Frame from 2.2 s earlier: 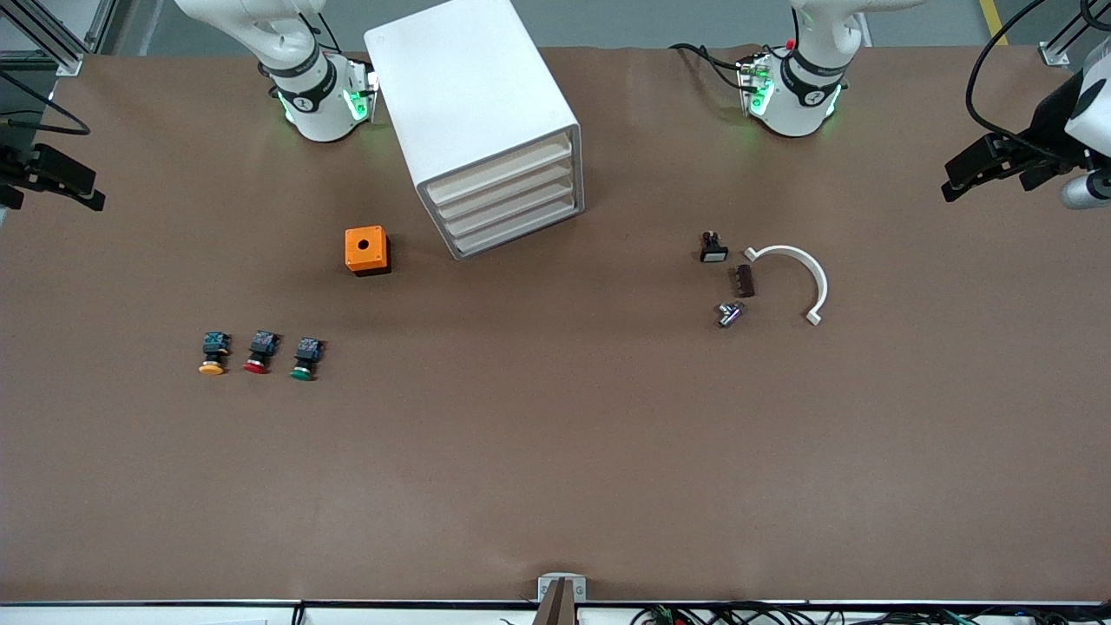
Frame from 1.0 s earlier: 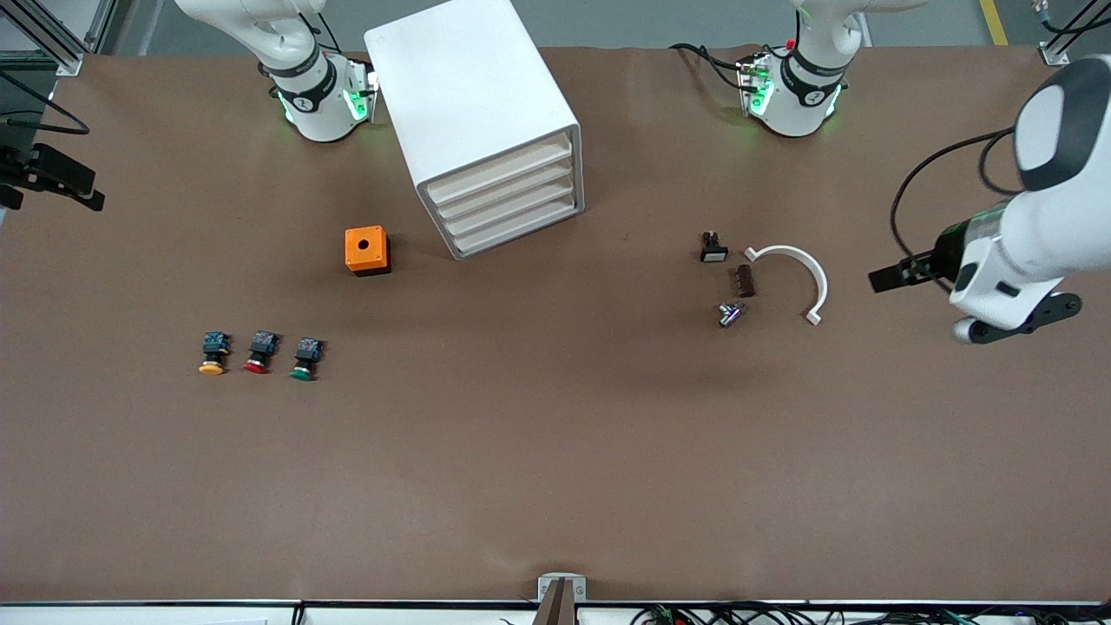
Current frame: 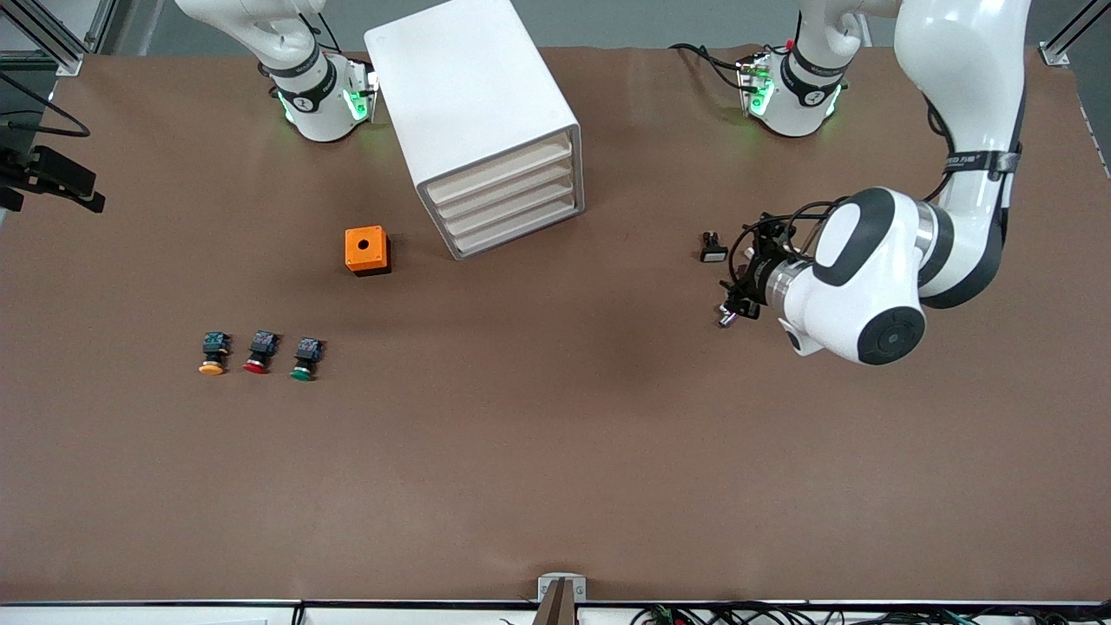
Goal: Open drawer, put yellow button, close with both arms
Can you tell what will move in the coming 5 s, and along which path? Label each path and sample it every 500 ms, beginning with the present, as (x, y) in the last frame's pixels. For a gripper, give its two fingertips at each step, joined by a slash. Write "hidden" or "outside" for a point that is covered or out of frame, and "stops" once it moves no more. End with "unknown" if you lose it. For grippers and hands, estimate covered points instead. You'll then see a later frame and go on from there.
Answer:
yellow push button: (214, 352) (214, 352) (214, 352) (214, 352) (214, 352) (214, 352) (214, 352) (214, 352) (194, 339) (201, 309) (269, 259)
white drawer: (476, 104) (476, 104) (476, 104) (476, 104) (477, 108) (479, 114) (482, 120) (501, 163) (513, 196) (517, 208) (517, 208)
robot's left gripper: (722, 280)/(743, 229) (658, 263)/(664, 219) (580, 226)/(577, 189) (526, 203)/(521, 176) (516, 190)/(510, 164) (506, 171)/(503, 153) (507, 163)/(506, 159) (540, 216)/(539, 213) (563, 256)/(560, 242) (601, 301)/(591, 256) (685, 347)/(682, 294)
robot's right gripper: (24, 204)/(100, 206) (61, 231)/(131, 232) (95, 297)/(155, 301) (135, 333)/(188, 337) (170, 343)/(218, 345) (183, 344)/(229, 344) (194, 341)/(230, 341) (205, 342)/(225, 342) (193, 329)/(214, 328) (177, 287)/(203, 289) (272, 229)/(299, 238)

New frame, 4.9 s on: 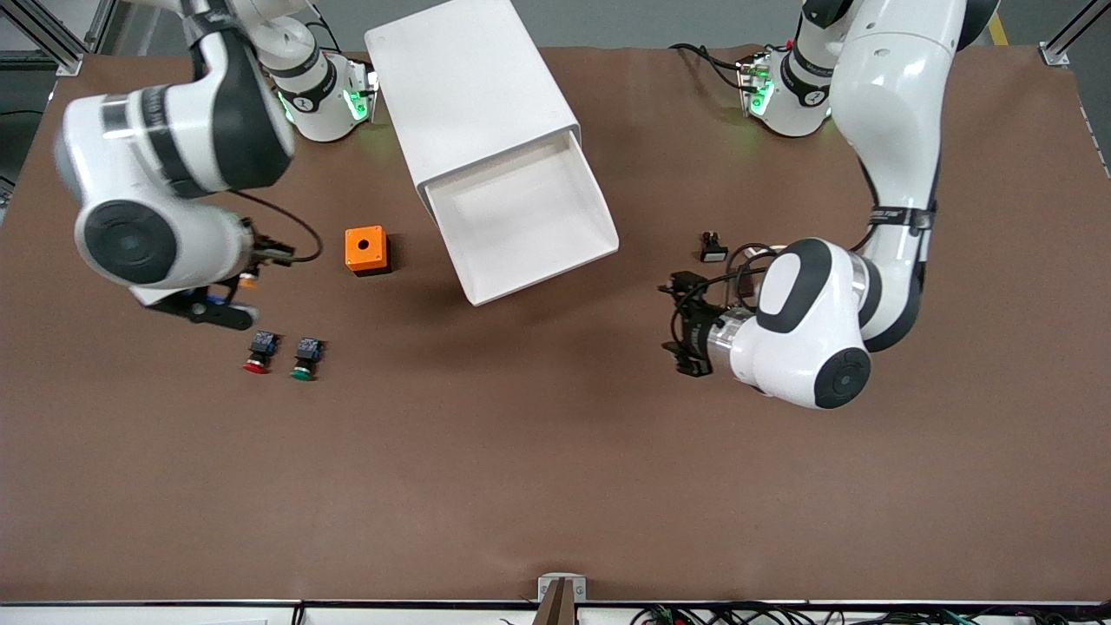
yellow push button: (250, 266) (371, 224) (465, 211) (492, 230) (502, 241) (512, 243) stops
robot's left gripper: (667, 342)/(664, 290) (747, 365)/(761, 312) (804, 361)/(850, 324) (792, 352)/(849, 335) (734, 357)/(791, 349) (742, 340)/(798, 332) (742, 327)/(797, 320) (688, 323)/(742, 325) (667, 314)/(720, 320) (609, 331)/(660, 324) (556, 303)/(601, 282)
robot's right gripper: (247, 237)/(275, 245) (394, 184)/(415, 201) (487, 188)/(500, 209) (508, 210)/(519, 231) (518, 223)/(528, 244) (526, 222)/(537, 242) (522, 214)/(542, 250) (501, 177)/(529, 225) (411, 109)/(448, 162) (255, 116)/(313, 151) (109, 159)/(174, 169)

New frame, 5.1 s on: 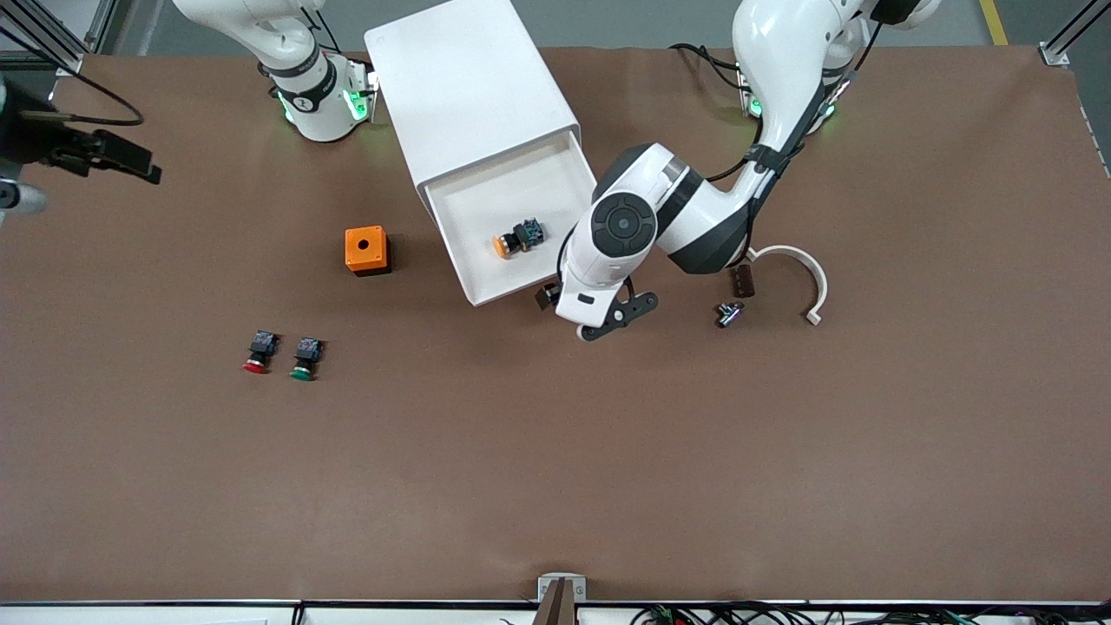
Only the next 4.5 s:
yellow push button: (517, 238) (504, 199) hidden hidden hidden hidden hidden hidden hidden hidden
white drawer: (517, 208) (503, 170) (477, 109) stops
robot's left gripper: (552, 300)/(596, 277) (526, 253)/(570, 229) (501, 210)/(543, 187) (494, 197)/(536, 175) (546, 269)/(589, 245) (684, 341)/(739, 321) (811, 344)/(872, 327) (885, 273)/(957, 261) (939, 206)/(1014, 197) (935, 201)/(1009, 193)
robot's right gripper: (93, 169)/(158, 176) (58, 188)/(127, 190) (46, 192)/(118, 194) (36, 195)/(109, 197) outside/(65, 195) outside/(65, 199) (2, 199)/(76, 202) stops

